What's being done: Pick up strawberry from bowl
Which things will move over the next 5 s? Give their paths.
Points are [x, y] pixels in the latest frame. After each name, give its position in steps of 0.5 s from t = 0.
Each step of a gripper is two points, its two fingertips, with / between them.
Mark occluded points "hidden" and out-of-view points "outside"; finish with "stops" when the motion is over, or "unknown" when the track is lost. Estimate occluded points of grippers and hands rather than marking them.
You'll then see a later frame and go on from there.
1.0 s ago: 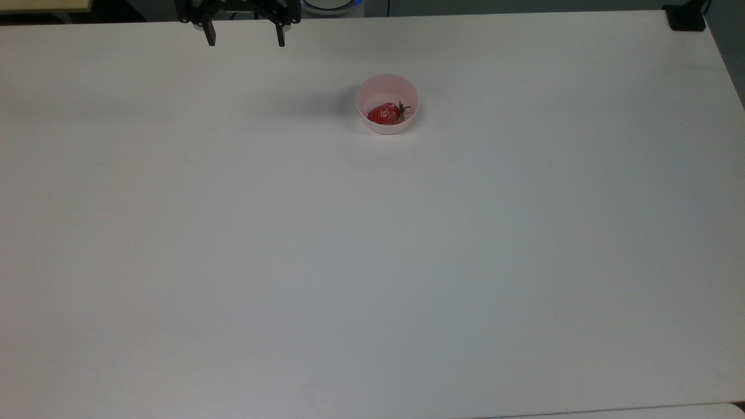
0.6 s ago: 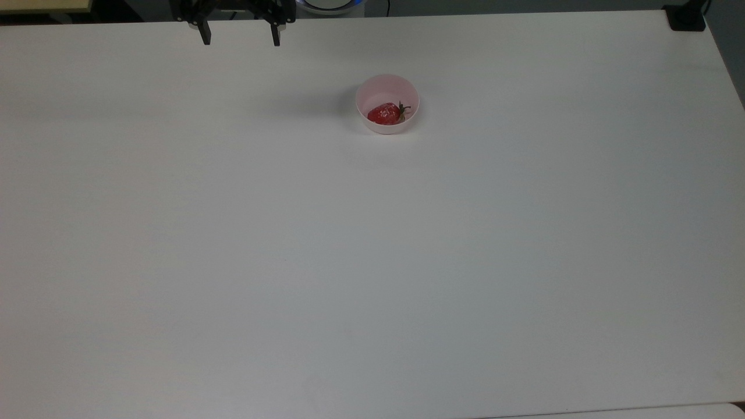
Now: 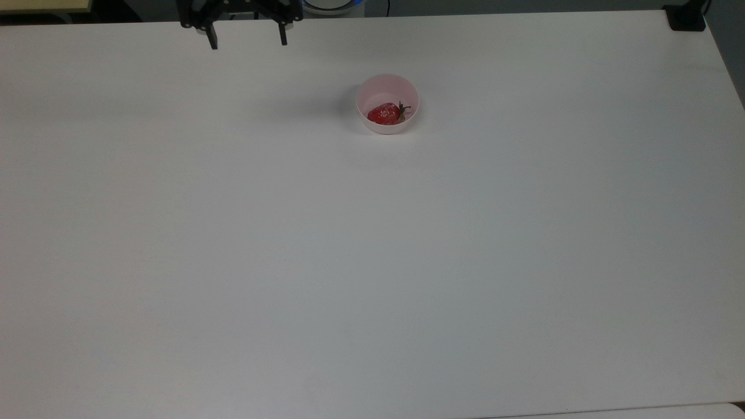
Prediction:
red strawberry: [389, 114] [389, 114] [389, 114] [389, 114] [389, 114] [389, 114] [390, 115] hidden hidden [361, 90] [327, 102]
gripper: [220, 45]/[282, 41] [282, 51]/[336, 34] [339, 65]/[384, 44] [362, 98]/[402, 78] [371, 115]/[407, 97] [372, 118]/[407, 100] [374, 120]/[404, 105] [379, 119]/[397, 109] [380, 119]/[397, 110] [363, 101]/[381, 92] [312, 100]/[333, 93]

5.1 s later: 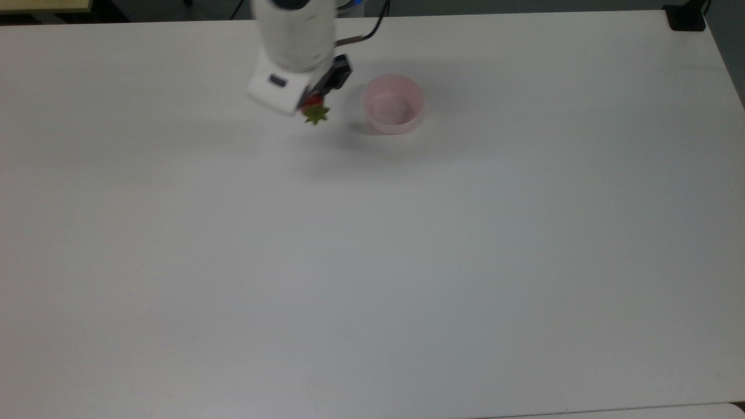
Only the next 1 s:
red strawberry: [313, 107] [267, 164] [268, 180]
gripper: [298, 107]/[319, 100] [254, 163]/[276, 158] [242, 179]/[284, 170]

